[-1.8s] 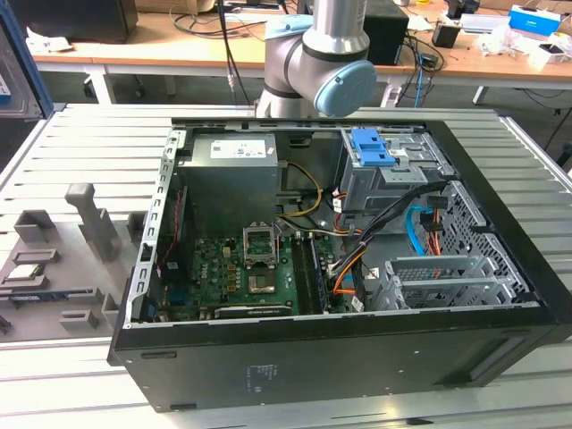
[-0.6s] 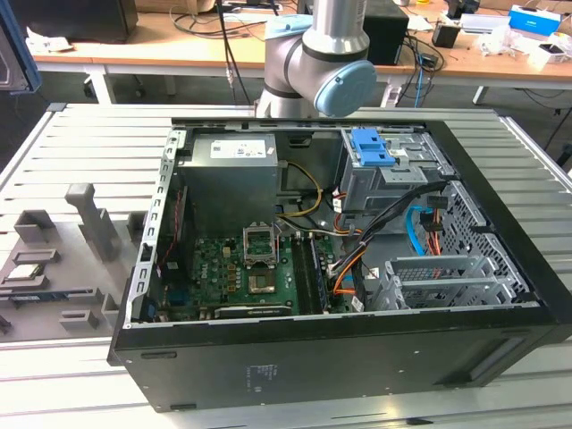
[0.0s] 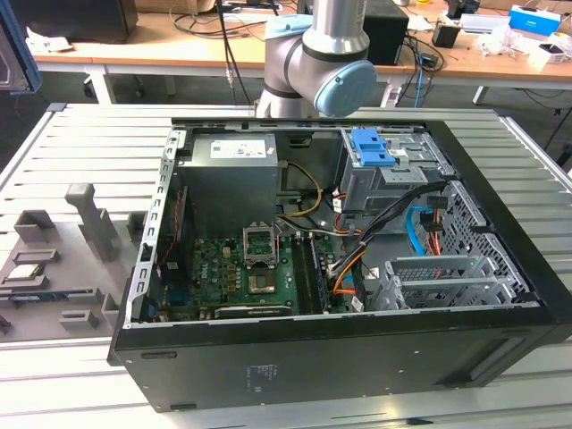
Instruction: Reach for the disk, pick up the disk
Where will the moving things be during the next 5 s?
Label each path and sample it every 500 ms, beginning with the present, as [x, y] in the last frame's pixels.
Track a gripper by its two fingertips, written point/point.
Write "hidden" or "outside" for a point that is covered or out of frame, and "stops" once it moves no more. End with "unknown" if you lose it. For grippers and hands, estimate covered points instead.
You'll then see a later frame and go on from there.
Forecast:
hard disk in blue caddy: [0, 29] [11, 30] [22, 31] [33, 31] [52, 32] [71, 32] [87, 32] [105, 32] [126, 32] [147, 32] [167, 32]
gripper: outside outside outside outside outside outside outside outside outside/[85, 1] outside/[105, 2] outside/[130, 2]

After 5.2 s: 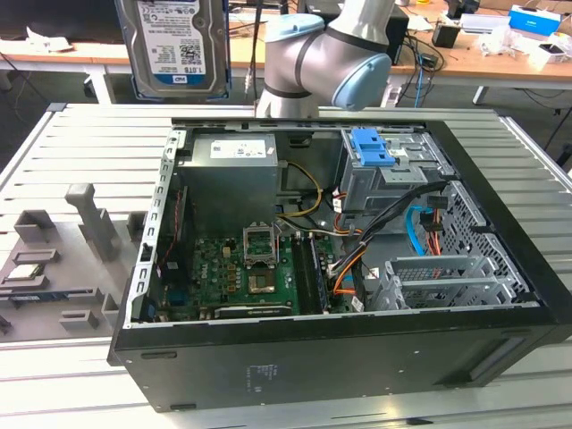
hard disk in blue caddy: [174, 32] [198, 32] [221, 32] [241, 32] [261, 32] [277, 33] [292, 34] [306, 35] [318, 36] [320, 39] [322, 43]
gripper: outside/[138, 3] outside/[156, 3] outside/[182, 4] outside/[204, 5] outside/[232, 6] outside/[264, 7] outside/[286, 8] [286, 1]/[289, 10] [287, 5]/[290, 14] [288, 9]/[291, 18] [289, 11]/[292, 21]

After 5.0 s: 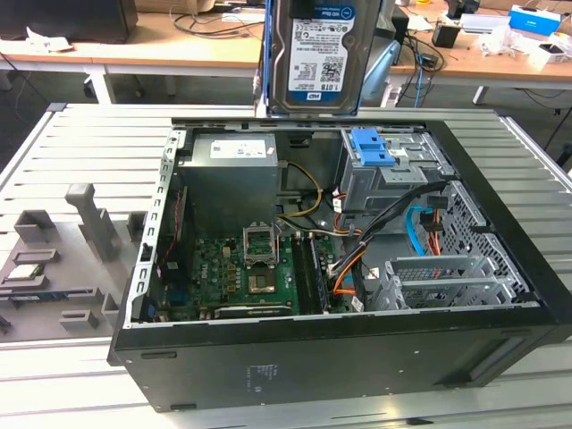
hard disk in blue caddy: [322, 43] [324, 47] [326, 53] [329, 59] [331, 63] [332, 66] [334, 70] [336, 73] [338, 77] [340, 80] [342, 85]
gripper: [289, 11]/[292, 21] [290, 16]/[293, 26] [292, 21]/[295, 32] [293, 26]/[296, 38] [294, 30]/[298, 42] [295, 34]/[299, 47] [296, 38]/[300, 51] [297, 41]/[301, 54] [298, 45]/[302, 60] [299, 49]/[303, 63] [300, 52]/[304, 67]

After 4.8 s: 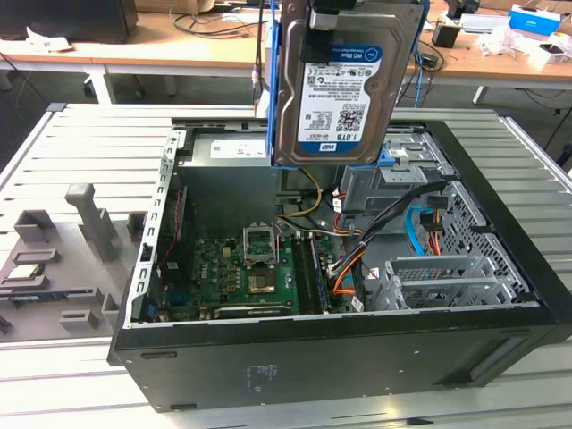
hard disk in blue caddy: [341, 82] [344, 90] [347, 99] [349, 113] [351, 125] [353, 135] [355, 145] [358, 153] [360, 162] [362, 178] [361, 190]
gripper: [299, 51]/[304, 65] [301, 56]/[305, 72] [303, 66]/[308, 83] [305, 80]/[310, 99] [306, 94]/[312, 114] [307, 102]/[313, 123] [308, 112]/[314, 134] [309, 118]/[315, 142] [311, 127]/[317, 151] [312, 141]/[318, 167] [311, 160]/[318, 187]

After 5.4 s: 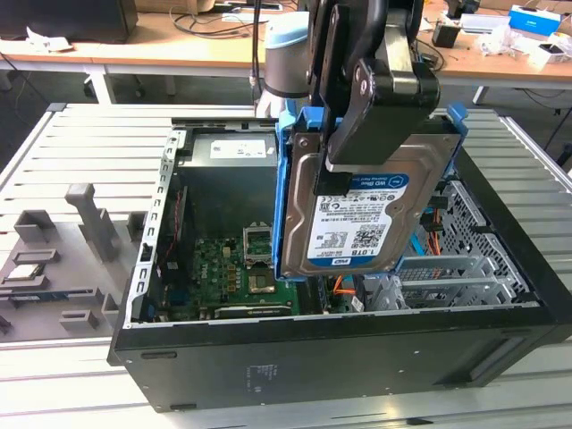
hard disk in blue caddy: [360, 199] [359, 206] [367, 211] [382, 214] [412, 214] [436, 214] [453, 213] [468, 213] [479, 213] [493, 212] [504, 211]
gripper: [311, 166]/[317, 193] [312, 174]/[317, 202] [320, 188]/[325, 215] [342, 188]/[349, 215] [366, 187]/[375, 214] [392, 187]/[403, 213] [412, 187]/[424, 213] [427, 187]/[439, 212] [438, 187]/[451, 212] [456, 186]/[470, 212] [468, 186]/[483, 211]

